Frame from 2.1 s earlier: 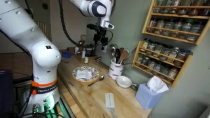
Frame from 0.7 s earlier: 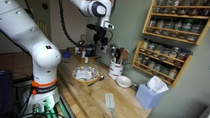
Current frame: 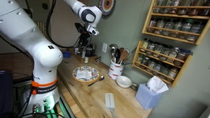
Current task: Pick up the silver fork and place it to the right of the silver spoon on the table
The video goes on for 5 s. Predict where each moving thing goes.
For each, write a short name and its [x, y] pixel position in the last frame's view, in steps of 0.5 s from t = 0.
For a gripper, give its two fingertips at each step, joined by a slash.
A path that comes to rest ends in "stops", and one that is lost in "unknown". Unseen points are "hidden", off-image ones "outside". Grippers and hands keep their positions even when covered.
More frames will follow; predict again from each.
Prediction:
gripper: [82, 49]/[79, 44] [78, 49]/[78, 44] [78, 50]/[78, 45] [69, 54]/[72, 51] [61, 55]/[66, 52] [60, 54]/[65, 52] [60, 56]/[65, 54] [61, 59]/[66, 57] [62, 61]/[65, 59] [65, 60]/[65, 60] [65, 61]/[66, 60]

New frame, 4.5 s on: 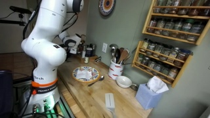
silver fork: [65, 62] [65, 62] [65, 62] [66, 61] [71, 58] [76, 57] [85, 60] [96, 64] [98, 65] [104, 68] [105, 77]
gripper: [65, 60]/[66, 60] [65, 61]/[66, 60] [64, 61]/[65, 61] [68, 61]/[68, 61] [75, 57]/[75, 57] [77, 57]/[77, 57] [92, 57]/[92, 58] [104, 63]/[104, 63] [105, 64]/[104, 64] [108, 68]/[107, 68] [110, 77]/[109, 77]

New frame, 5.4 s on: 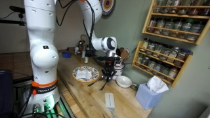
silver fork: [105, 84] [99, 83] [95, 83] [97, 83] [98, 83] [100, 83] [101, 85] stops
gripper: [109, 82]/[108, 82] [100, 82]/[99, 82] [100, 80]/[99, 80] [100, 81]/[99, 81] [101, 81]/[101, 80] [104, 82]/[103, 81] [105, 83]/[104, 82] stops

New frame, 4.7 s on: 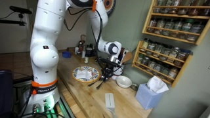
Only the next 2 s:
gripper: [105, 82]/[104, 81] [107, 82]/[103, 80] [109, 83]/[100, 79] [99, 91]/[90, 85] [100, 88]/[90, 81]

